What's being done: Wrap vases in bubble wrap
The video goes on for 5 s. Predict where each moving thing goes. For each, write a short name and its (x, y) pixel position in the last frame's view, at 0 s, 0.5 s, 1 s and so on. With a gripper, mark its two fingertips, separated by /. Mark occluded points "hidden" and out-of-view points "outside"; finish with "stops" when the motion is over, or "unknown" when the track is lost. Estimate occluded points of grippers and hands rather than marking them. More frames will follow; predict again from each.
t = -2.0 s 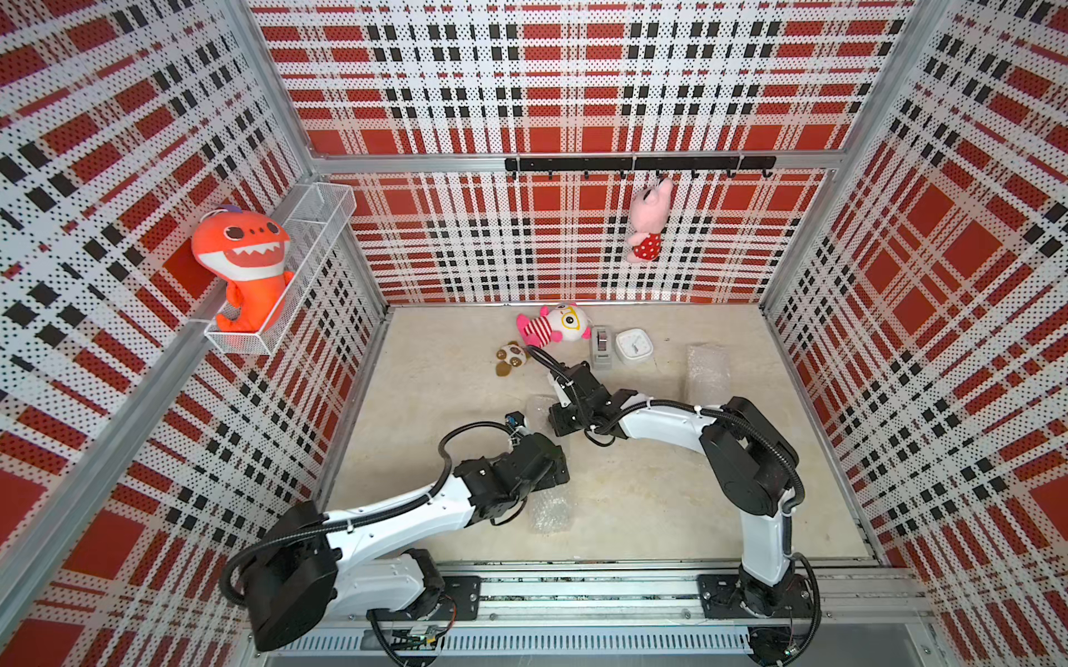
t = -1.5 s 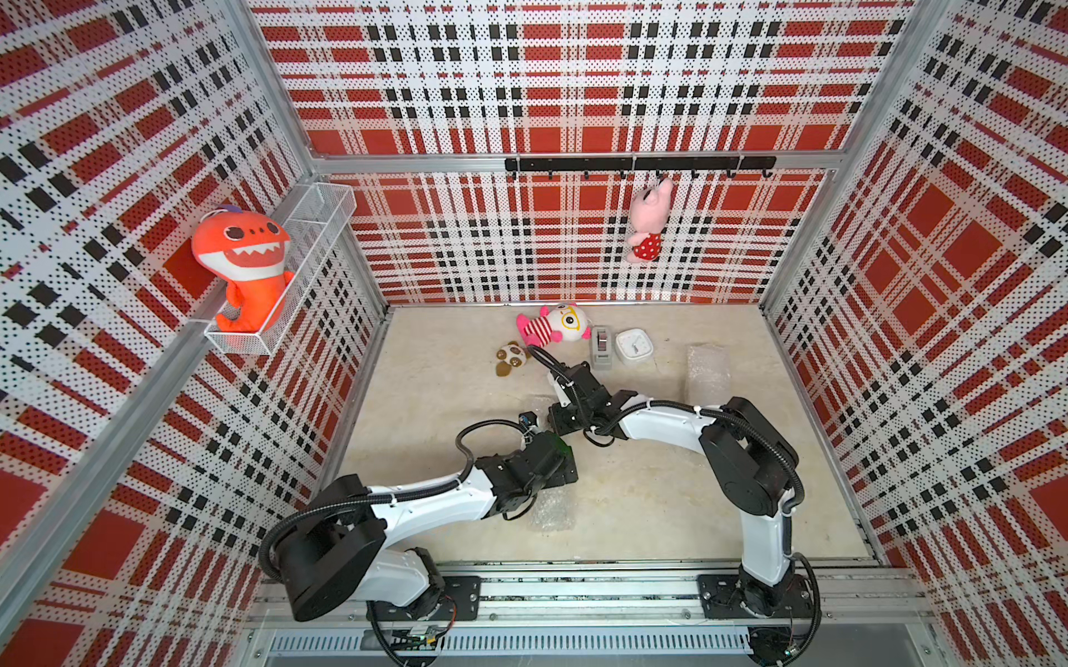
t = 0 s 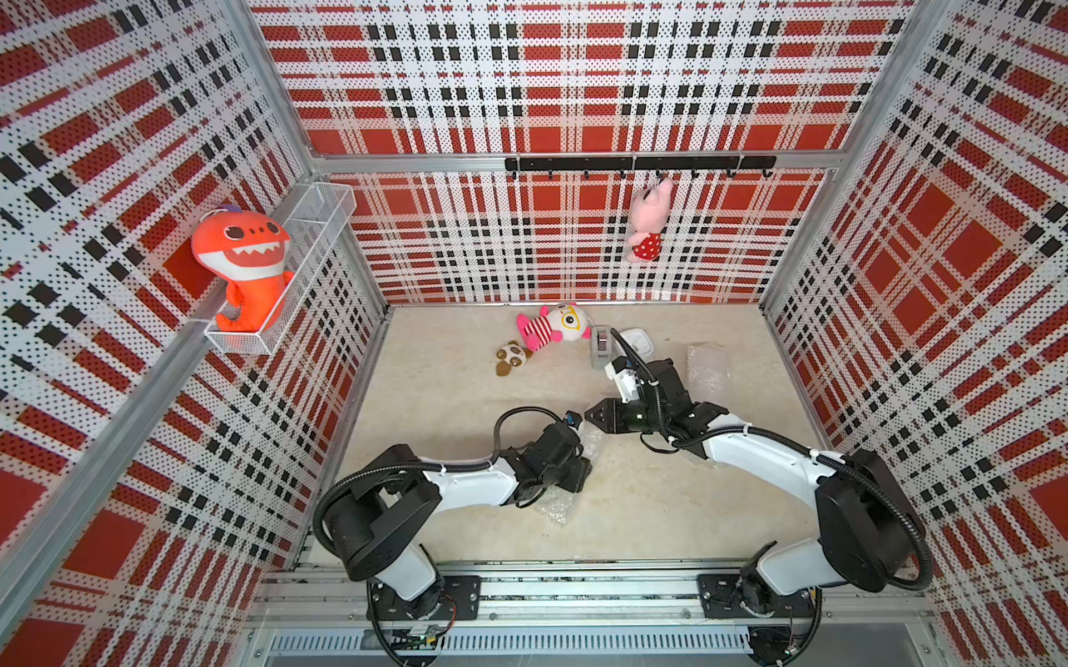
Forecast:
bubble-wrapped vase: (576, 460) (576, 459) (576, 458) (576, 457) (576, 457) (576, 457) (576, 458) (572, 454) (569, 449) (563, 441) (561, 440)
robot's left gripper: (566, 459)/(589, 468) (565, 457)/(587, 467) (546, 446)/(584, 455) (530, 483)/(569, 487) (533, 486)/(573, 489) (532, 448)/(571, 450) (548, 459)/(586, 470) (541, 468)/(572, 475) (542, 470)/(566, 475) (535, 466)/(559, 469) (533, 465)/(557, 468)
robot's right gripper: (586, 415)/(595, 415) (589, 418)/(593, 417) (587, 416)/(590, 416) (585, 415)/(587, 415) (585, 414)/(586, 414) (585, 414)/(586, 414) (584, 414)/(585, 414) (578, 413)/(587, 411) (577, 388)/(605, 378) (619, 340)/(643, 341) (604, 337)/(621, 342)

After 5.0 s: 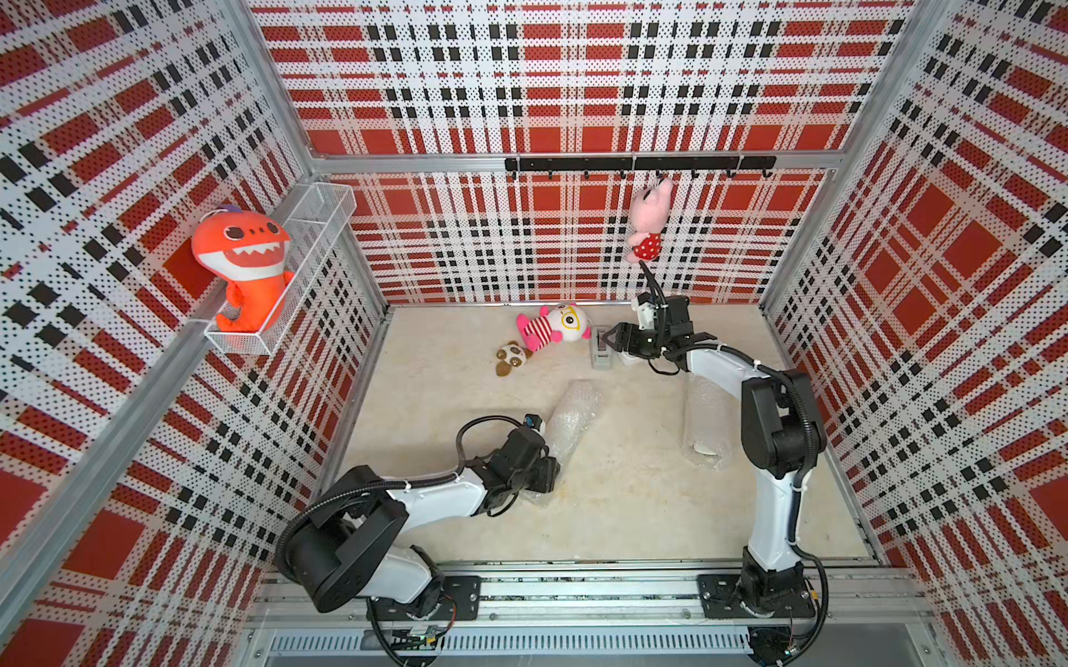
robot's right gripper: (604, 336)/(622, 342) (598, 341)/(612, 346) (592, 347)/(604, 351) (595, 348)/(606, 352) (594, 347)/(604, 352) (596, 346)/(602, 350) (599, 347)/(602, 350) (600, 349)/(601, 350) (602, 354)/(603, 355) (601, 371)/(602, 371) (604, 376)/(605, 376)

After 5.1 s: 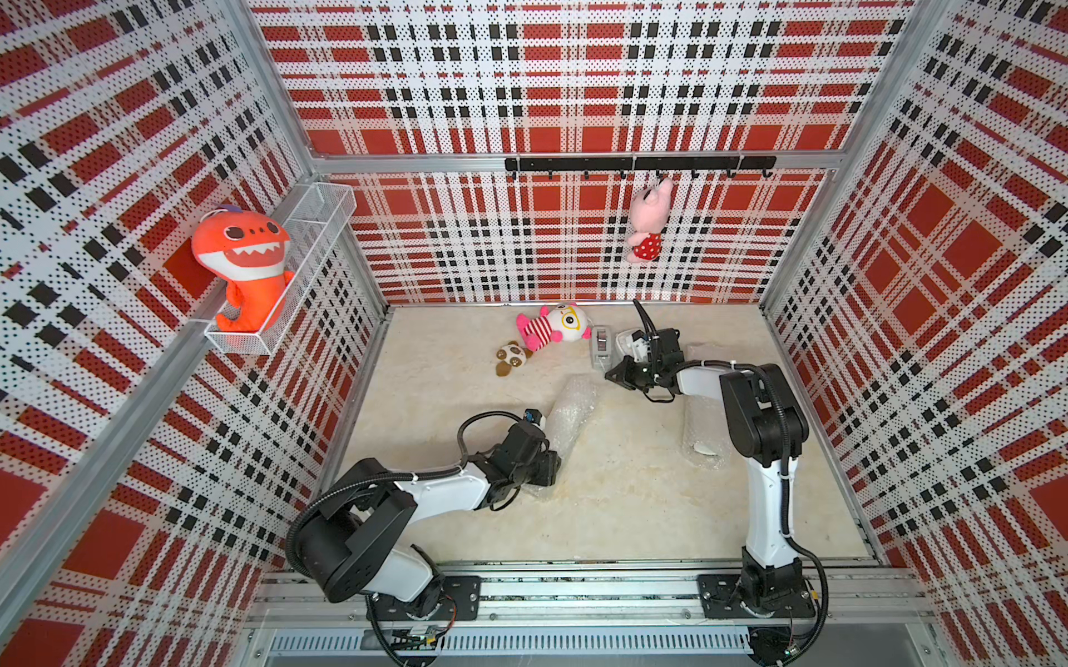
robot's left gripper: (536, 460)/(559, 463) (536, 460)/(559, 462) (536, 460)/(559, 462) (536, 460)/(559, 462) (536, 460)/(559, 462) (536, 459)/(559, 462) (530, 459)/(567, 463) (540, 422)/(577, 424) (541, 421)/(572, 424) stops
robot's right gripper: (606, 376)/(607, 377) (612, 376)/(613, 376) (625, 362)/(625, 363) (581, 428)/(582, 428) (573, 434)/(574, 434) (571, 433)/(572, 433) (570, 433)/(571, 433) (570, 432)/(571, 433) (570, 432)/(571, 433) (570, 432)/(572, 432) (584, 432)/(590, 432)

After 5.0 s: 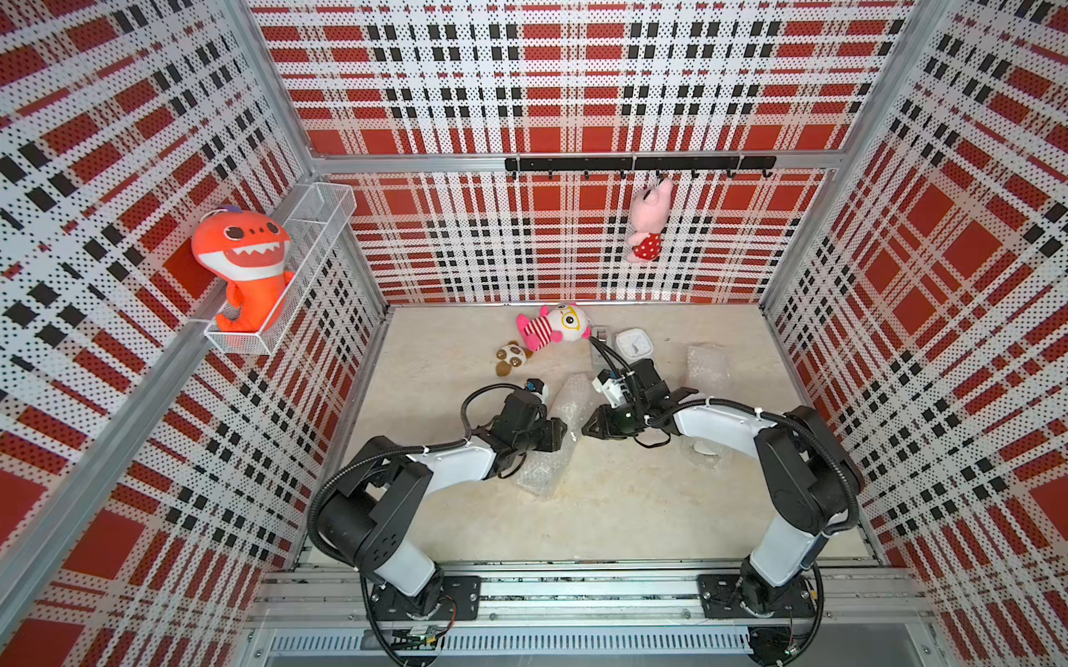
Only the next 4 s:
robot's left gripper: (544, 427)/(565, 428) (545, 427)/(565, 428) (542, 426)/(563, 426) (543, 426)/(564, 426) (544, 426)/(563, 426) (545, 426)/(564, 424) (534, 427)/(569, 424) (373, 411)/(413, 382) (394, 412)/(435, 396)
robot's right gripper: (582, 431)/(589, 432) (571, 430)/(572, 430) (567, 428)/(568, 428) (569, 431)/(570, 431) (577, 424)/(579, 423) (570, 428)/(571, 428) (578, 417)/(586, 415) (722, 367)/(765, 379) (699, 388)/(740, 391)

